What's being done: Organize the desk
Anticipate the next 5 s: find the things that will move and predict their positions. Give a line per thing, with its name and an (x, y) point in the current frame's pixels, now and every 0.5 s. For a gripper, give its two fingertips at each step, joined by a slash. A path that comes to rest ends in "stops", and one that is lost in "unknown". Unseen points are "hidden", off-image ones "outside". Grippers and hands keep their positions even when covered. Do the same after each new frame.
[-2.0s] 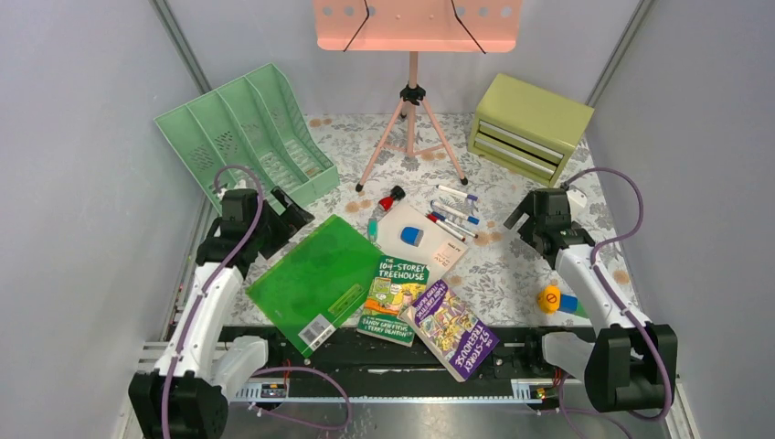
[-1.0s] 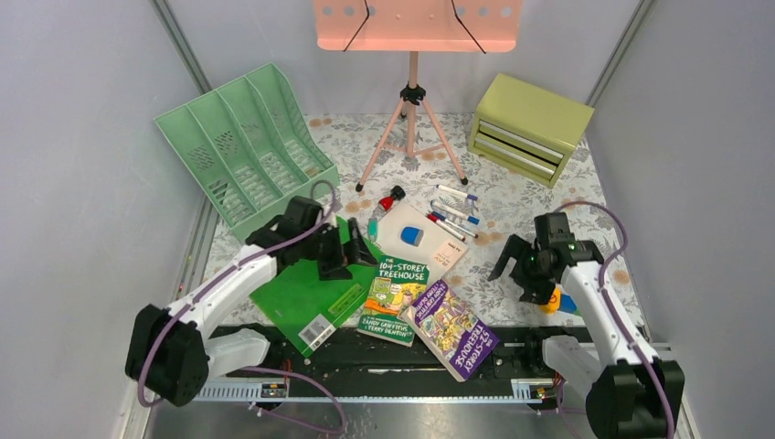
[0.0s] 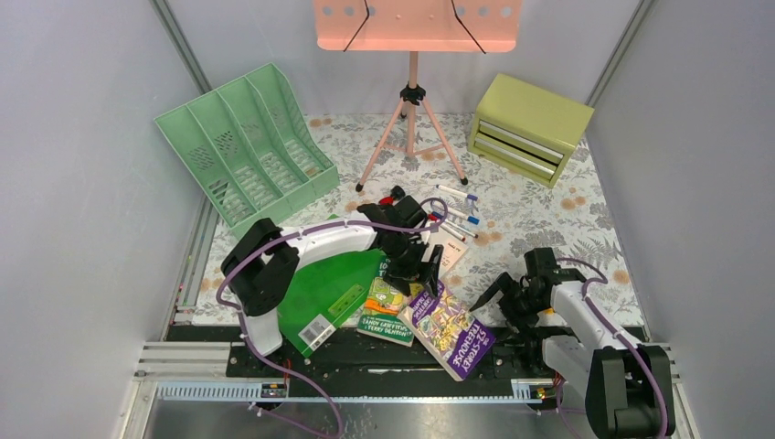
purple paperback book: (447, 330) (440, 317) (428, 286) (422, 293) (425, 294) (426, 295) (427, 296) (429, 297) (432, 285) (419, 266) (403, 225)
robot's left gripper: (410, 295)/(436, 298) (421, 287)/(430, 288) (403, 257)/(409, 255) (365, 269)/(389, 266) (367, 271)/(391, 265) (385, 285)/(409, 279) (387, 279)/(411, 277) (400, 279)/(419, 275) (418, 263)/(422, 262) (403, 251)/(409, 250) (378, 216)/(384, 215)
robot's right gripper: (470, 311)/(492, 340) (465, 300)/(481, 328) (458, 256)/(473, 284) (462, 270)/(485, 293) (455, 282)/(476, 305) (452, 282)/(470, 303) (452, 282)/(468, 302) (450, 283)/(467, 303) (450, 276)/(465, 295) (455, 255)/(475, 272) (456, 229)/(475, 242)

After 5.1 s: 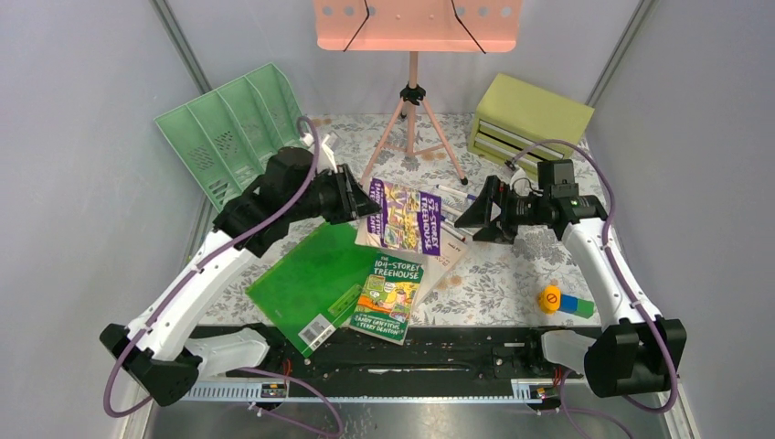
purple paperback book: (401, 218) (423, 195) (427, 194) (427, 190) (426, 186) (428, 192) (427, 197) (419, 206) (373, 214) (330, 207) (294, 182)
robot's left gripper: (376, 210)/(381, 209) (397, 185)/(400, 183) (386, 191)/(399, 183) (362, 195)/(379, 183) (380, 200)/(392, 189) (389, 203)/(396, 198) (391, 207)/(394, 204) (385, 215)/(388, 213) (347, 226)/(352, 223) (309, 216)/(316, 214) (275, 198)/(283, 195)
robot's right gripper: (455, 224)/(472, 237) (446, 194)/(451, 207) (449, 193)/(449, 195) (449, 186)/(449, 188) (448, 183)/(448, 186) (447, 193)/(448, 197) (448, 196)/(449, 200) (447, 195)/(453, 214) (448, 207)/(460, 227) (449, 212)/(463, 232) (451, 217)/(466, 238)

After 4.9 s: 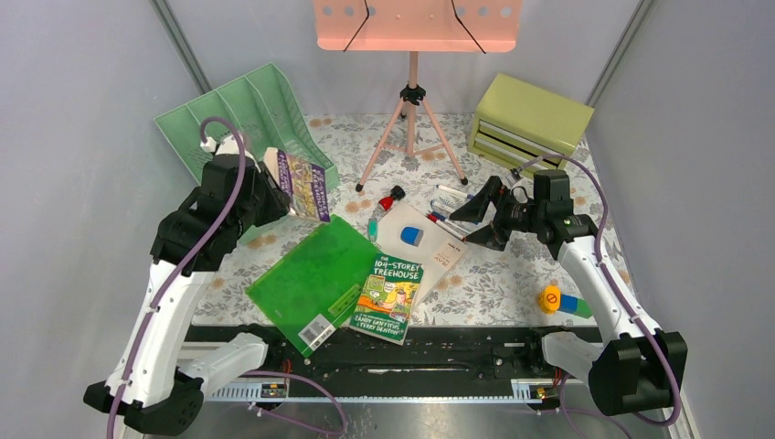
purple paperback book: (297, 184) (282, 170) (294, 164) (259, 159) (249, 165) (243, 168) (242, 174) (242, 178) (243, 179) (248, 176) (252, 173)
robot's left gripper: (280, 200)/(288, 197) (269, 184)/(277, 180) (280, 173)/(287, 169) (243, 162)/(249, 156) (229, 169)/(235, 163) (224, 163)/(230, 157) (226, 168)/(232, 162) (228, 172)/(234, 167) (220, 175)/(238, 161) (219, 176)/(240, 160) (237, 209)/(259, 194)
robot's right gripper: (450, 216)/(465, 237) (451, 219)/(467, 239) (451, 222)/(467, 243) (451, 228)/(467, 248) (451, 230)/(467, 251) stops

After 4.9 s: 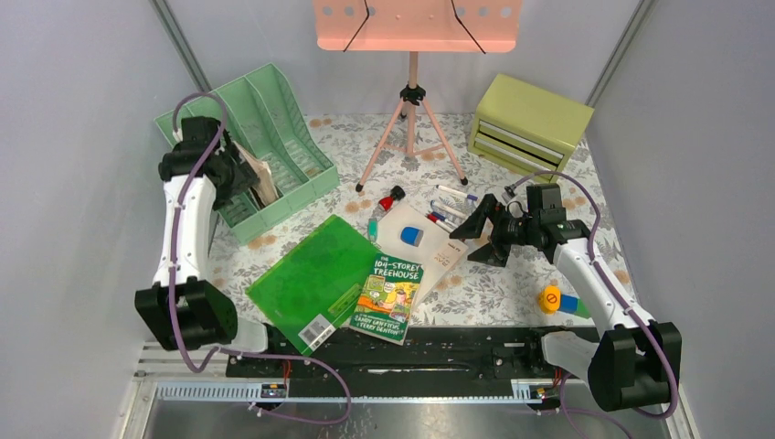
green paperback book: (387, 298) (387, 298) (387, 298) (394, 298) (401, 298) (407, 299) (408, 297) (403, 292) (400, 285) (401, 266) (393, 243)
robot's left gripper: (233, 201)/(255, 186) (276, 253)/(294, 237) (314, 279)/(328, 262) (347, 286)/(367, 273) (365, 292)/(382, 287) (387, 288)/(396, 286) (394, 289)/(399, 288) (396, 289)/(401, 288) (396, 289)/(403, 288) (373, 252)/(400, 252) (352, 245)/(376, 240)
robot's right gripper: (450, 236)/(467, 256) (449, 240)/(466, 261) (447, 248)/(464, 271) (445, 265)/(464, 288) (435, 273)/(456, 295) (427, 270)/(446, 292) (426, 264)/(439, 283) (425, 256)/(434, 270) (423, 264)/(426, 268) (425, 244)/(428, 247) (419, 213)/(421, 216)

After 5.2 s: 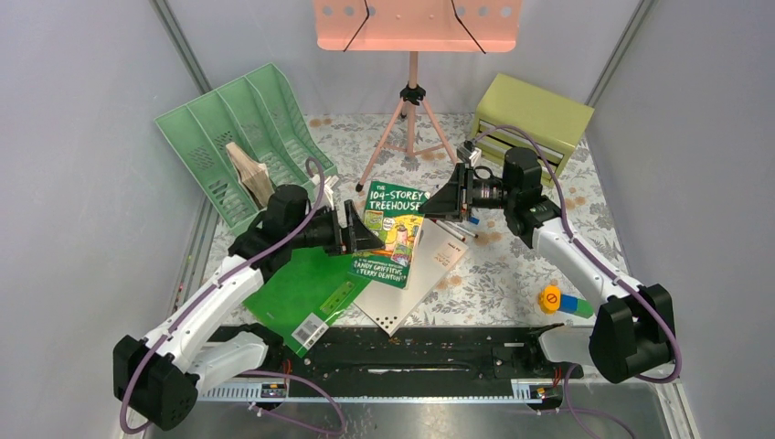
green paperback book: (390, 234) (385, 237) (389, 249) (408, 266) (413, 268) (413, 263) (415, 226) (428, 176) (432, 162) (433, 167) (415, 176)
robot's left gripper: (367, 248)/(384, 244) (379, 246)/(382, 245) (374, 255)/(378, 254) (396, 272)/(399, 272) (400, 272)/(403, 273) (393, 244)/(408, 250) (331, 202)/(359, 199) (367, 214)/(381, 205) (396, 198)/(401, 191) (403, 191)/(403, 189) (396, 202)/(398, 199)
robot's right gripper: (419, 210)/(420, 213) (420, 213)/(424, 220) (431, 214)/(446, 222) (431, 221)/(443, 224) (431, 232)/(432, 233) (427, 230)/(427, 231) (430, 197)/(431, 198) (467, 148)/(467, 152) (468, 146)/(467, 150) (469, 147)/(468, 152) (464, 158)/(466, 180)

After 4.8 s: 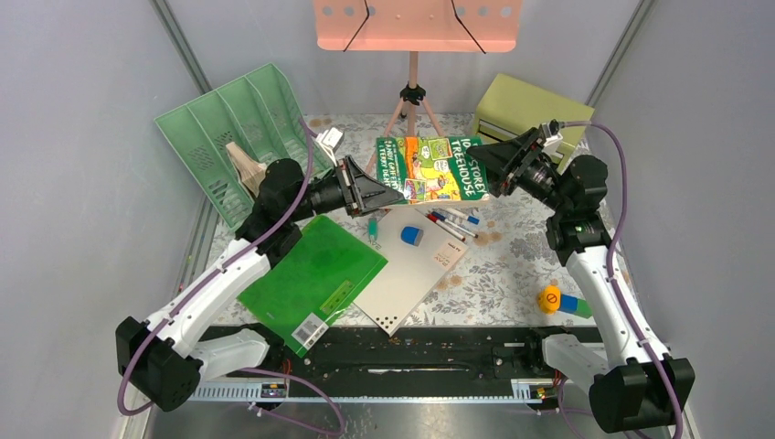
green paperback book: (434, 171) (384, 184) (335, 198) (291, 212) (281, 230) (263, 231) (236, 217) (231, 200) (244, 182) (247, 175) (247, 173)
robot's left gripper: (402, 196)/(403, 194) (371, 211)/(375, 208) (319, 217)/(326, 215) (280, 227)/(289, 225) (274, 241)/(282, 239) (258, 241)/(266, 238) (235, 227)/(243, 223) (219, 201)/(227, 197) (237, 182)/(245, 178) (244, 176)/(251, 171) (242, 172)/(249, 168)
robot's right gripper: (468, 148)/(465, 165) (461, 181)/(470, 205) (461, 208)/(479, 230) (463, 225)/(485, 245) (462, 238)/(485, 257) stops

